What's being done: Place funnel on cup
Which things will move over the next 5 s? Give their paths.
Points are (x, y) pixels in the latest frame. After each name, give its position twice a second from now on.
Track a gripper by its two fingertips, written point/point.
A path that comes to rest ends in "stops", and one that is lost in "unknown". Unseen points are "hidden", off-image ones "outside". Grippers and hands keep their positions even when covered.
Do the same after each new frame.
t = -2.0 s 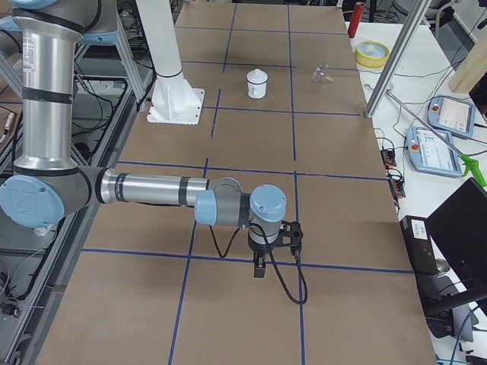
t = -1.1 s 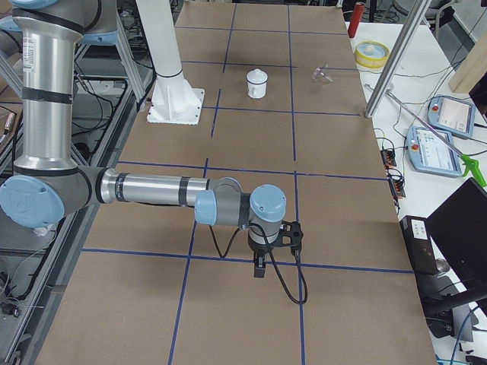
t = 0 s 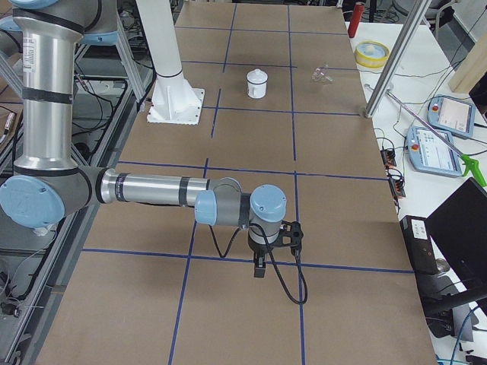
white cup lid: (257, 75) (257, 75) (257, 75) (257, 75) (257, 75) (257, 75) (257, 75) (257, 75) (257, 75) (258, 72) (260, 64)
robot's left gripper: (301, 6)/(297, 10) (282, 43)/(283, 48) (262, 59)/(265, 67) (257, 65)/(259, 75) (256, 66)/(258, 76) (257, 68)/(259, 77) (256, 69)/(257, 78) (255, 72)/(256, 79) (255, 73)/(256, 77) (256, 69)/(257, 72) (258, 51)/(258, 55)

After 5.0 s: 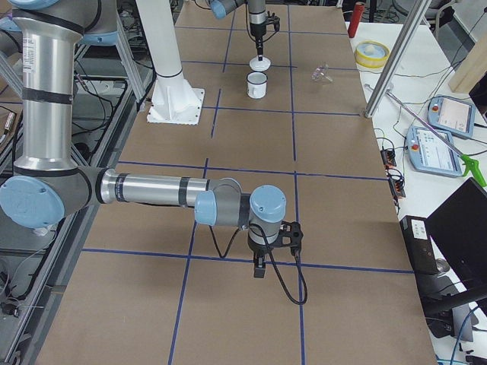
robot's left gripper: (257, 50)/(257, 54) (255, 51)/(255, 54) (258, 61)/(257, 65) (258, 64)/(257, 68) (258, 66)/(257, 69) (258, 67)/(257, 70) (259, 68)/(258, 72) (266, 57)/(265, 65) (279, 53)/(287, 54) (296, 64)/(308, 58) (306, 71)/(319, 63)

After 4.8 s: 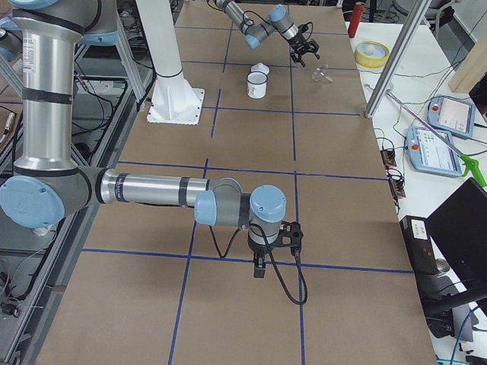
clear funnel: (322, 75) (322, 75) (322, 75) (323, 72) (325, 69) (326, 63) (314, 56) (288, 49) (261, 43) (258, 51) (257, 61)
robot's left gripper: (303, 69)/(316, 62) (310, 72)/(323, 64) (317, 72)/(329, 64) (320, 71)/(329, 66) (326, 68)/(327, 68) (330, 57)/(330, 56) (313, 42)/(314, 41) (288, 31)/(289, 31) (265, 45)/(265, 45) (262, 59)/(262, 60) (265, 72)/(265, 72)

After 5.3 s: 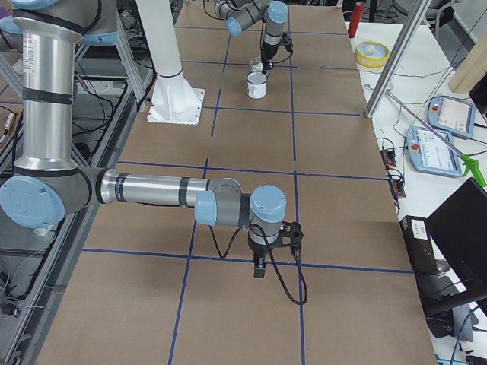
robot's left gripper: (260, 78)/(260, 78) (256, 83)/(256, 83) (255, 84)/(255, 84) (256, 83)/(256, 85) (259, 72)/(261, 81) (279, 34)/(279, 42) (286, 1)/(284, 9) outside outside stops

